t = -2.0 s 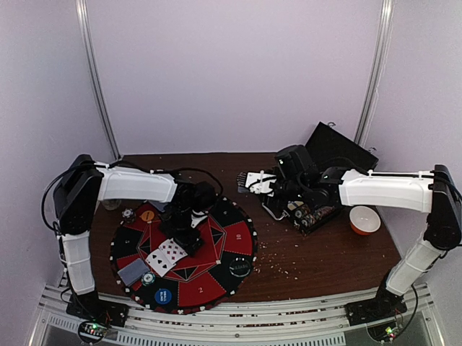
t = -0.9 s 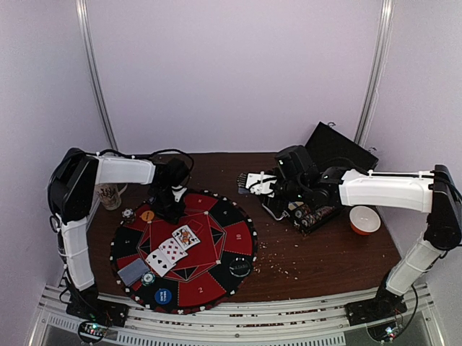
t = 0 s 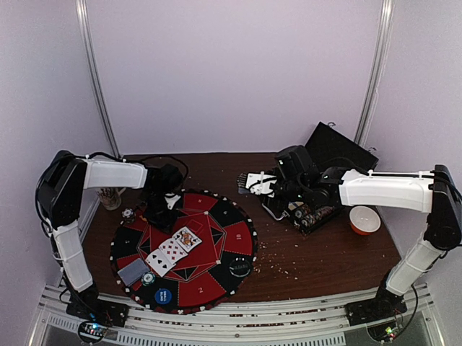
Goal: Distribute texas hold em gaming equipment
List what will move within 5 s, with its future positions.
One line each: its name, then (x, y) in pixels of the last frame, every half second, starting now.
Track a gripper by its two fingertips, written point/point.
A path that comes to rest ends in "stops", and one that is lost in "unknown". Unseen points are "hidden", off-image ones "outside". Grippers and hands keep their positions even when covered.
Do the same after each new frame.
blue-backed playing card: (251, 188) (249, 189) (243, 191) (241, 191) (239, 192) (236, 192) (234, 187) (226, 193) (216, 206) (206, 218) (196, 225)
left gripper: (167, 234)/(173, 227) (185, 194)/(191, 188) (224, 172)/(228, 168) (224, 182)/(229, 176) (224, 192)/(230, 184) (226, 191)/(229, 187) (225, 184)/(227, 182) (216, 190)/(219, 188) (206, 201)/(209, 200) (196, 212)/(199, 211) (189, 220)/(192, 218)

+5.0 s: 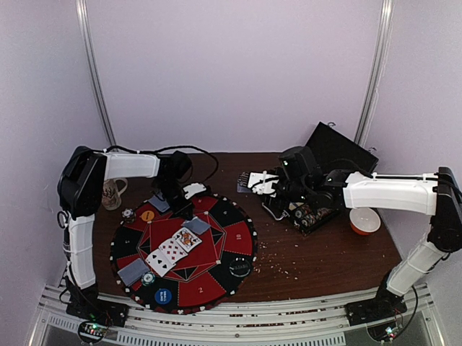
blue-backed playing card: (250, 187) (250, 187) (250, 187) (250, 187) (250, 187) (250, 187) (248, 187) (243, 185) (218, 162) (202, 190) (210, 212)
left gripper: (189, 220)/(192, 218) (191, 218)/(194, 216) (197, 215)/(200, 212) (212, 202)/(215, 198) (227, 189)/(231, 184) (238, 181)/(241, 175) (237, 183)/(240, 181) (233, 178)/(235, 176) (205, 154)/(207, 151) (194, 182)/(197, 180) (203, 205)/(206, 203)

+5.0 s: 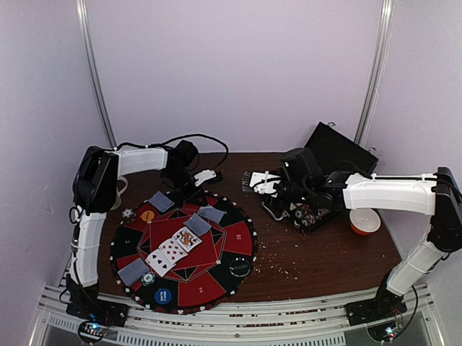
deck of blue-backed cards: (256, 187) (257, 188) (259, 190) (269, 214) (274, 230) (274, 233) stops
left gripper: (204, 206)/(206, 204) (201, 206)/(207, 203) (200, 203)/(208, 200) (196, 185)/(209, 181) (178, 168)/(191, 161) (178, 171)/(191, 163) (176, 170)/(189, 162) (171, 164)/(184, 155) (128, 163)/(128, 142) (125, 208)/(125, 189) (126, 218)/(126, 198)
right gripper: (243, 179)/(249, 190) (243, 179)/(250, 190) (244, 181)/(251, 192) (255, 202)/(262, 216) (256, 218)/(267, 233) (255, 222)/(268, 236) (253, 220)/(269, 238) (251, 208)/(269, 236) (312, 141)/(318, 160) (350, 175)/(345, 195) (350, 191)/(346, 211)

